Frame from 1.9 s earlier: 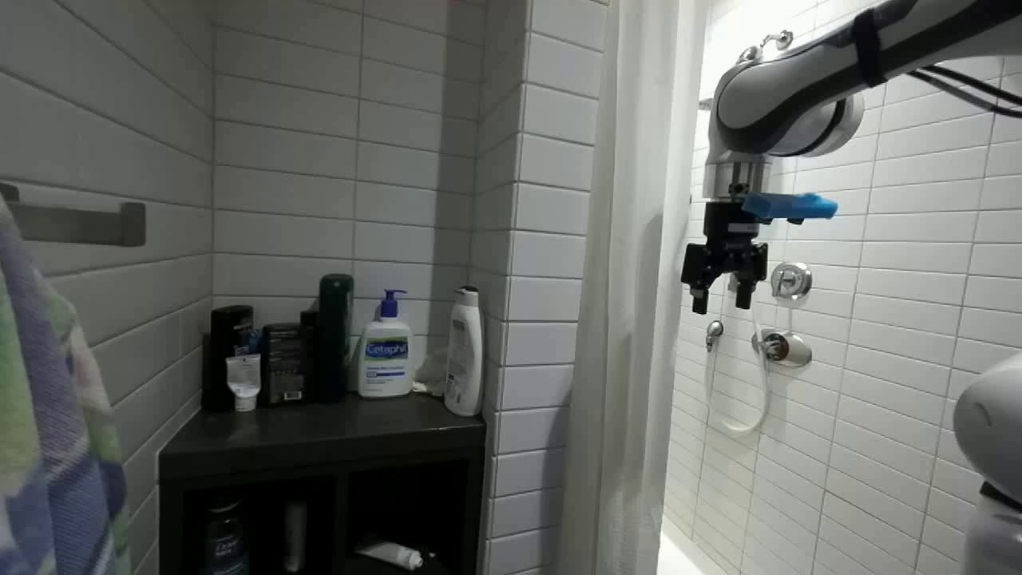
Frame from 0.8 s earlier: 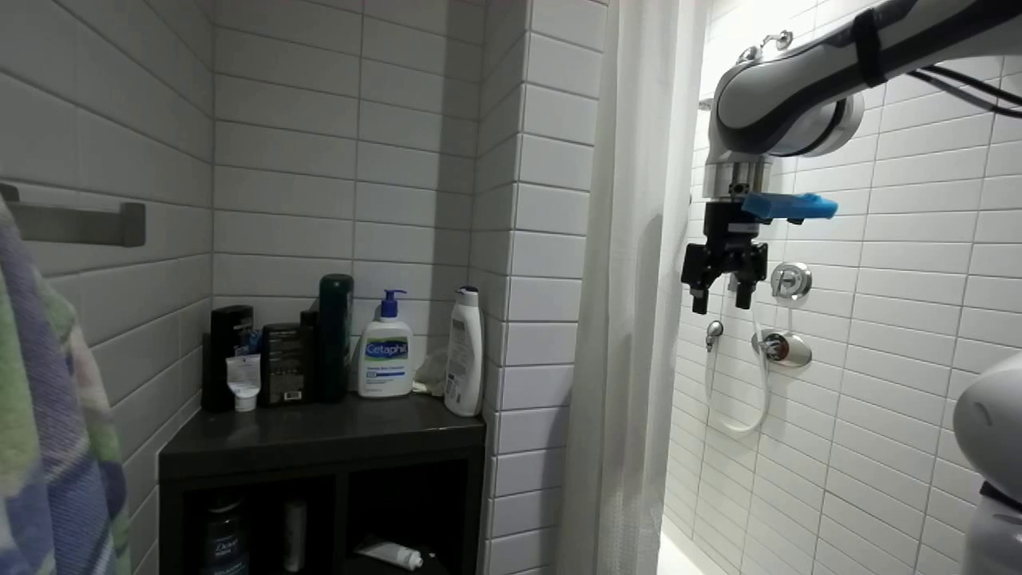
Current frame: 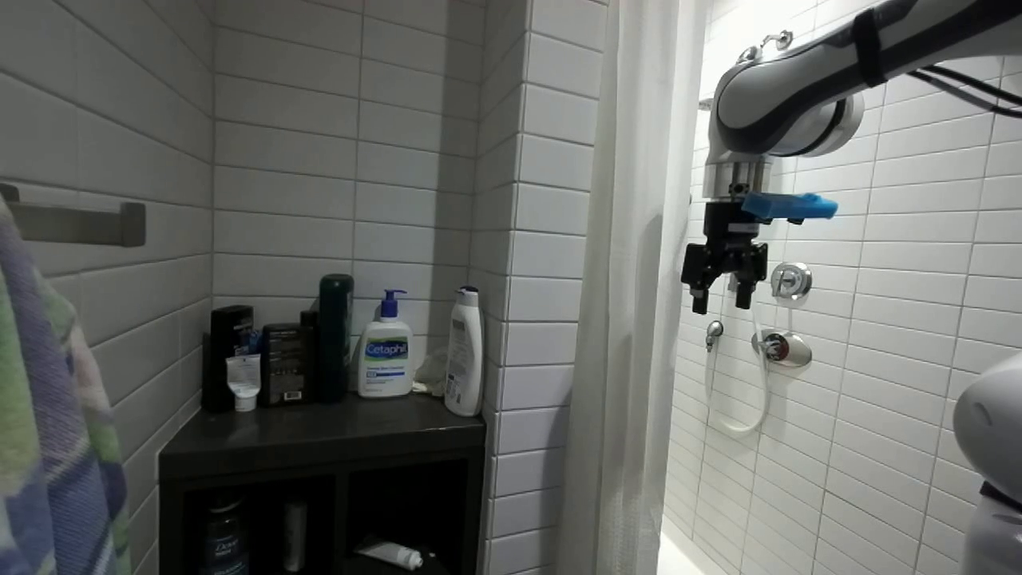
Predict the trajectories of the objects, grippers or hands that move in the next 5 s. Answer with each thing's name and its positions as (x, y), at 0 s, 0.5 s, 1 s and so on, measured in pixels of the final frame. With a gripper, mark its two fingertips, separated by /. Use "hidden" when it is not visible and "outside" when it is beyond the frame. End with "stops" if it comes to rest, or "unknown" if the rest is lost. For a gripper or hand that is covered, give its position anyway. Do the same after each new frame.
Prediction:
gripper: (747, 309)/(707, 314) (745, 311)/(706, 316) (709, 366)/(669, 380) (692, 400)/(657, 421) (638, 421)/(616, 440) (594, 489)/(597, 538) (550, 573)/outside (424, 567)/outside (313, 523)/outside (252, 535)/outside (176, 493)/outside

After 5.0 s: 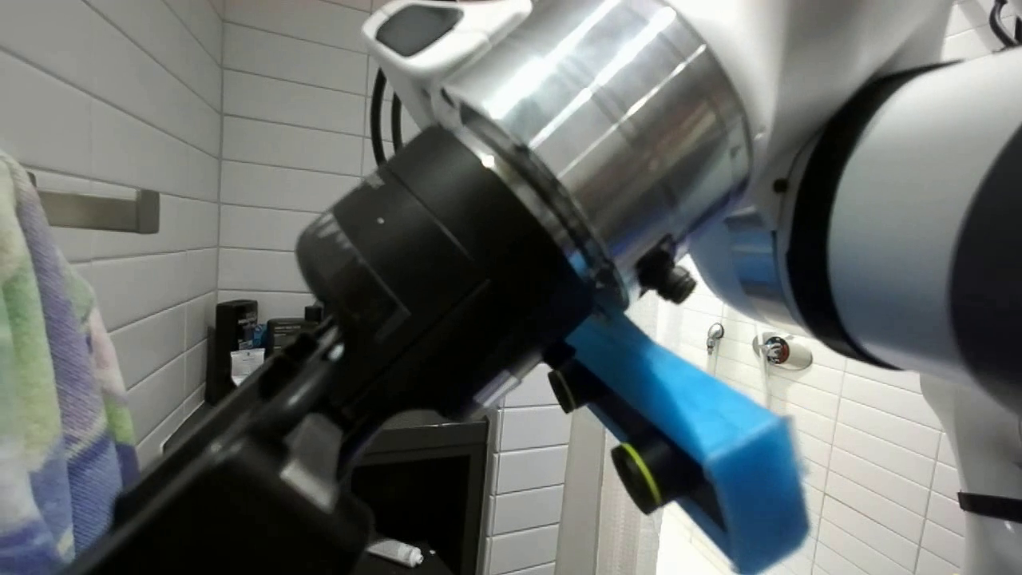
purple and green patterned towel: (48, 415) (48, 415) (48, 415) (48, 415) (48, 415) (48, 415) (50, 411) (55, 405) (59, 401) (101, 382) (188, 346)
gripper: (176, 493)/outside (207, 395)/(74, 510) (165, 388)/outside (184, 394)/(23, 482) (154, 467)/outside (127, 468)/outside (114, 476)/outside (72, 496)/(43, 512) (75, 471)/(54, 482) (69, 351)/(46, 357) (161, 140)/(141, 138)

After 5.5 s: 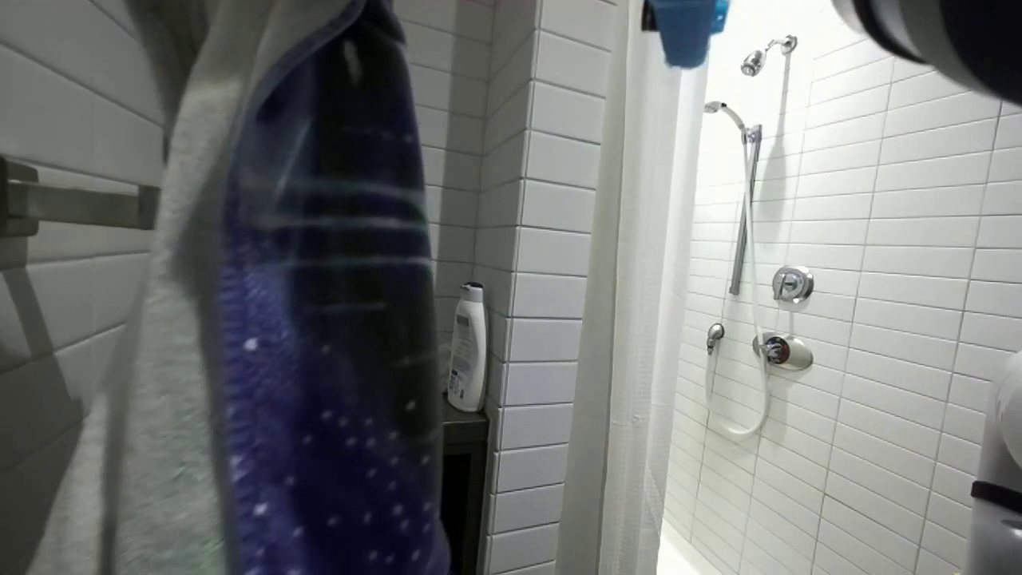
purple and green patterned towel: (268, 311) (470, 318) (609, 319) (714, 328) (809, 341) (861, 337) (832, 365) (787, 390) (783, 404) (797, 407) (797, 407)
gripper: outside outside outside (767, 27)/(761, 24) (848, 71)/(842, 68) (890, 87)/(884, 84) (852, 152)/(847, 150) (811, 200)/(806, 198) stops

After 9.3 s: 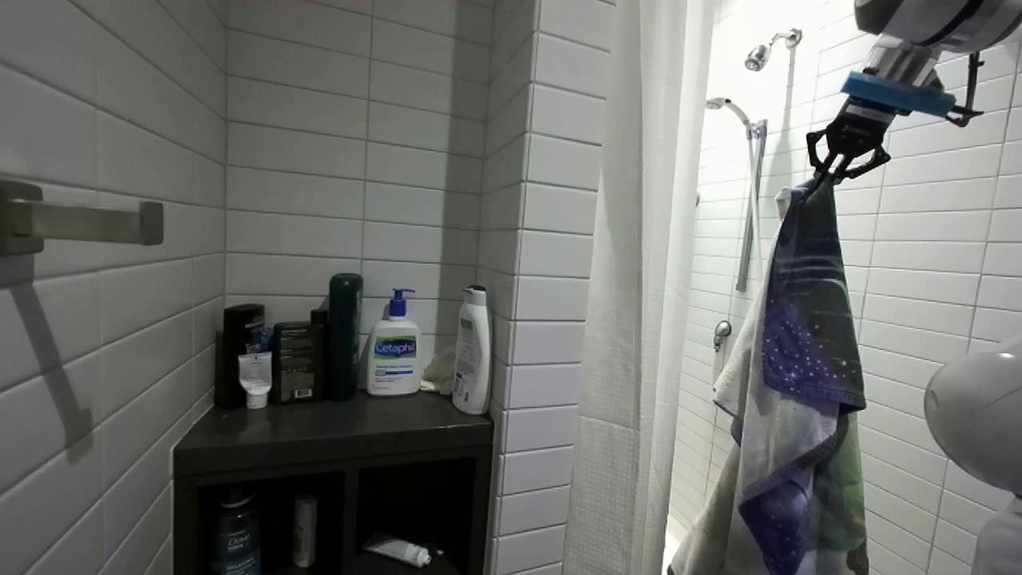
purple and green patterned towel: (789, 409) (790, 409) (792, 409) (792, 409) (782, 407) (753, 389) (746, 362) (771, 345) (804, 316) (816, 313) (795, 317)
gripper: (818, 198)/(812, 196) (818, 198)/(812, 196) (818, 198)/(812, 196) (818, 199)/(812, 198) (802, 200)/(797, 197) (783, 176)/(780, 174) (772, 158)/(768, 155) (796, 129)/(793, 126) (823, 128)/(822, 125) (830, 129)/(829, 126) (805, 131)/(803, 128)

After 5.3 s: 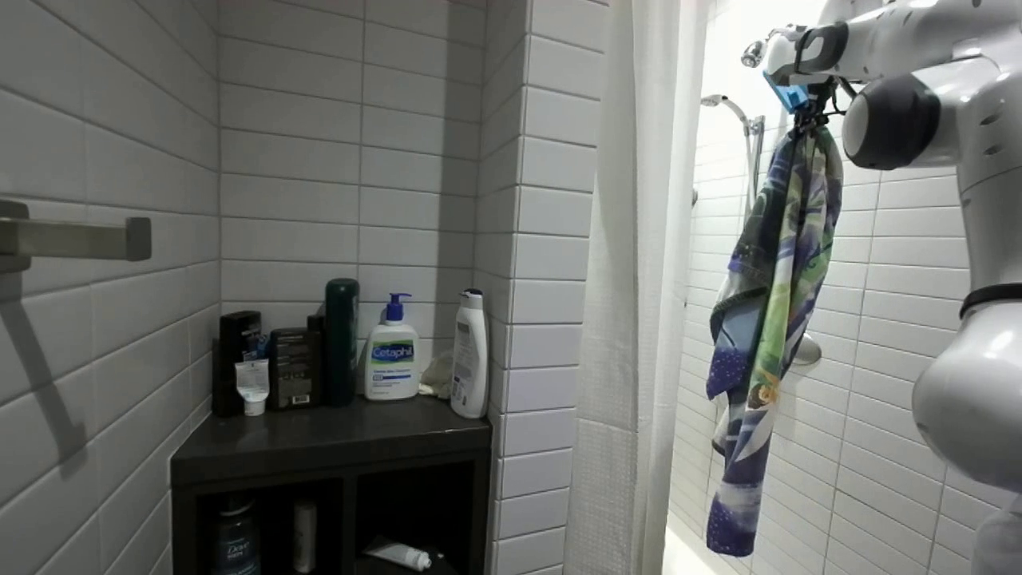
purple and green patterned towel: (771, 324) (795, 330) (817, 354) (805, 371) (783, 385) (769, 404) (733, 411) (708, 401) (692, 406) (687, 412) (659, 401)
gripper: (800, 135)/(798, 132) (814, 140)/(811, 138) (820, 151)/(817, 149) (812, 163)/(808, 162) (794, 188)/(790, 187) (769, 213)/(764, 212) (747, 219)/(743, 218) (718, 207)/(714, 205) (697, 209)/(693, 206) (681, 208)/(677, 206) (653, 190)/(650, 187)

